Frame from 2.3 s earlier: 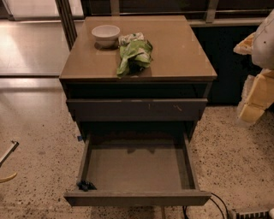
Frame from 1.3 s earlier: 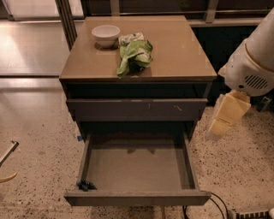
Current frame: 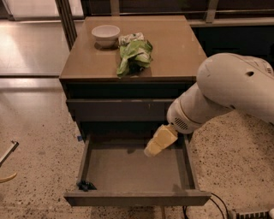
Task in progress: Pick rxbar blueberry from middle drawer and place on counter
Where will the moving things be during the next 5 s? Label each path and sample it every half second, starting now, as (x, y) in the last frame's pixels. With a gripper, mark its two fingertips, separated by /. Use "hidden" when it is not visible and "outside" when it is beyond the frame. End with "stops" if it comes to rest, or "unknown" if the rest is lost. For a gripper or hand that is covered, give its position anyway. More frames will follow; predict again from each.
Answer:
robot gripper with yellow fingers: (149, 155)/(147, 150) (140, 156)/(139, 152) (132, 158)/(131, 154) (123, 161)/(122, 157) (111, 167)/(110, 164) (100, 173)/(99, 170) (96, 176)/(95, 172) (91, 174)/(91, 171) (85, 175)/(84, 172) (81, 179)/(81, 176) (78, 183)/(79, 180)

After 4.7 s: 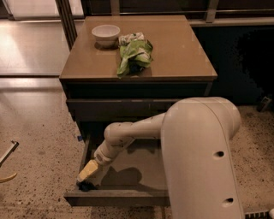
dark blue rxbar blueberry bar: (86, 187) (86, 187) (86, 187) (87, 187) (88, 186) (91, 184) (93, 182) (94, 178) (97, 171) (98, 157) (99, 143)
robot gripper with yellow fingers: (80, 180)/(80, 177) (78, 184)/(79, 181) (77, 188)/(80, 184) (80, 188)/(83, 184) (84, 186)/(87, 183) (87, 183)/(90, 180) (91, 180)/(94, 178) (92, 176)/(94, 173) (94, 168)/(96, 166) (95, 156)/(98, 153) (97, 142)/(99, 139)

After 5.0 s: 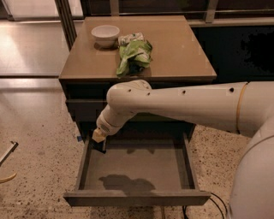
dark blue rxbar blueberry bar: (99, 143) (94, 123) (87, 102) (82, 91) (80, 80) (80, 65) (88, 53) (91, 53) (92, 54) (96, 55) (97, 56)
robot gripper with yellow fingers: (97, 142)/(99, 139) (92, 122)/(94, 119) (85, 101)/(87, 98) (81, 91)/(83, 88) (78, 80)/(80, 77) (78, 65)/(81, 62) (86, 52)/(89, 49) (89, 52)/(92, 49) (91, 53)/(94, 50) (94, 54)/(97, 51) (95, 55)/(98, 52)

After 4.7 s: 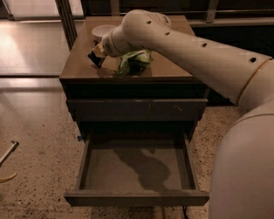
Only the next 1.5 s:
dark blue rxbar blueberry bar: (97, 56) (97, 56) (89, 59) (81, 62)
robot gripper with yellow fingers: (95, 54)/(98, 52) (95, 55)/(98, 52) (88, 60)/(91, 56) (80, 65)/(83, 59)

